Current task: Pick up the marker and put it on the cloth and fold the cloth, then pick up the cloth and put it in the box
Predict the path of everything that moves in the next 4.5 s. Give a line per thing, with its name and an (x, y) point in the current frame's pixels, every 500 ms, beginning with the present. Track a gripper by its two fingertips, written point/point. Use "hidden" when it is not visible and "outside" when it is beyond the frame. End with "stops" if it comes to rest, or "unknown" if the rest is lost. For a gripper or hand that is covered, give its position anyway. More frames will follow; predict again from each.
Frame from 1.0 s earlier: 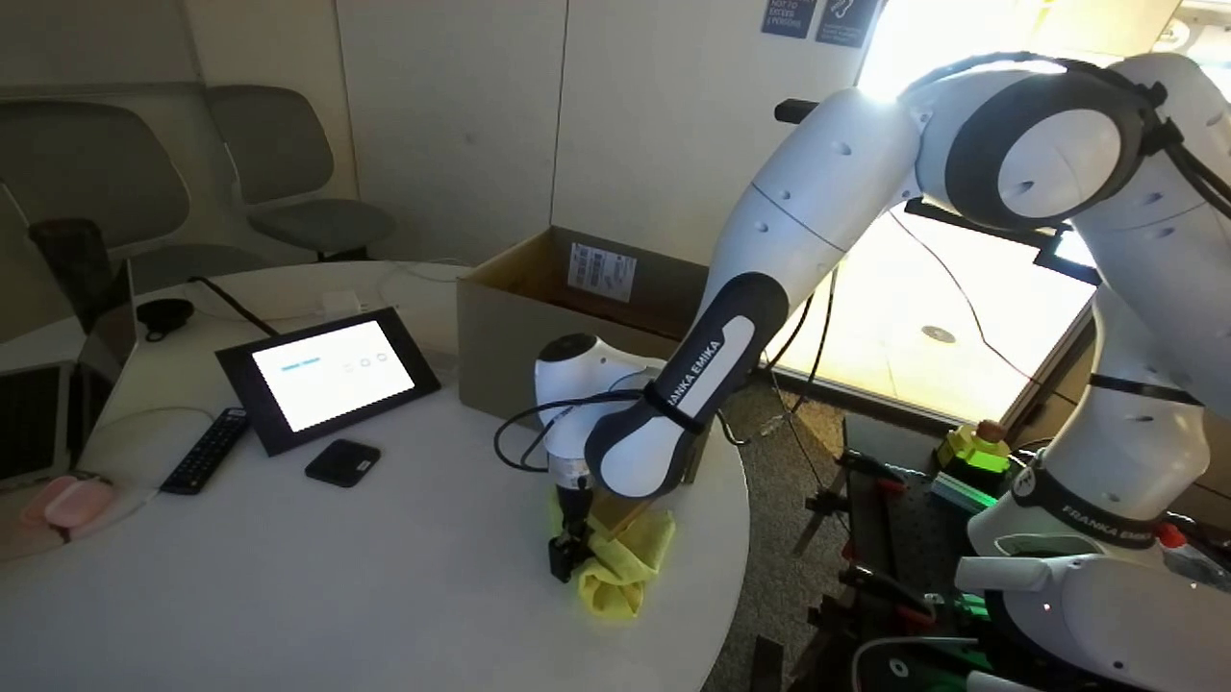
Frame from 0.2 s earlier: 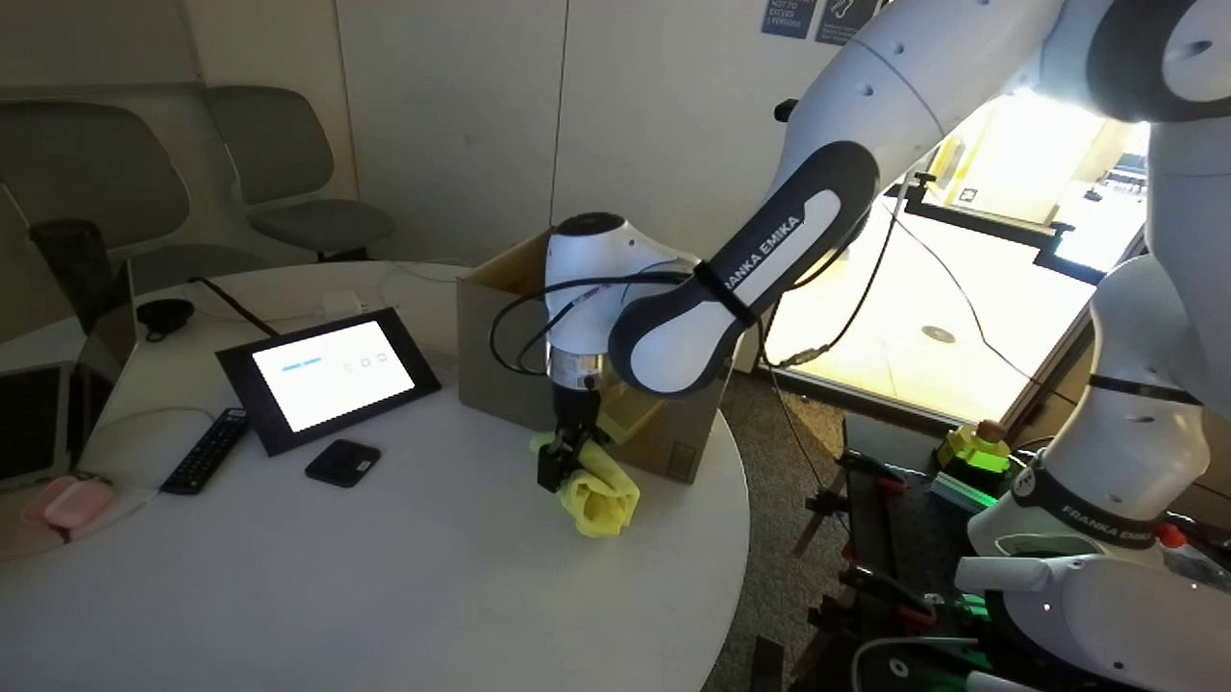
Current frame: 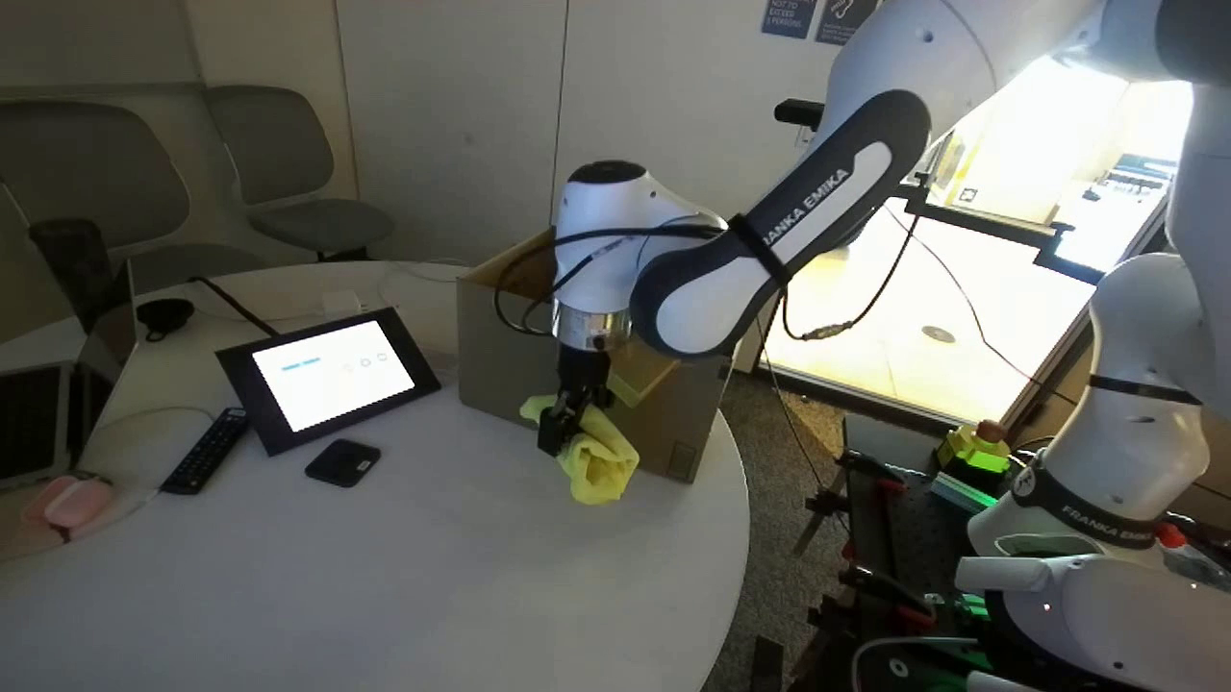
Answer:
yellow cloth: (587, 448) (601, 347) (627, 279) (628, 254) hidden hidden hidden hidden hidden hidden
gripper: (578, 443)/(575, 446) (590, 332)/(588, 334) (620, 256)/(617, 257) (630, 231)/(626, 231) (627, 240)/(623, 240) (645, 243)/(624, 240) (661, 239)/(610, 232) (672, 240)/(616, 242) (740, 225)/(690, 241) (858, 176)/(832, 198)

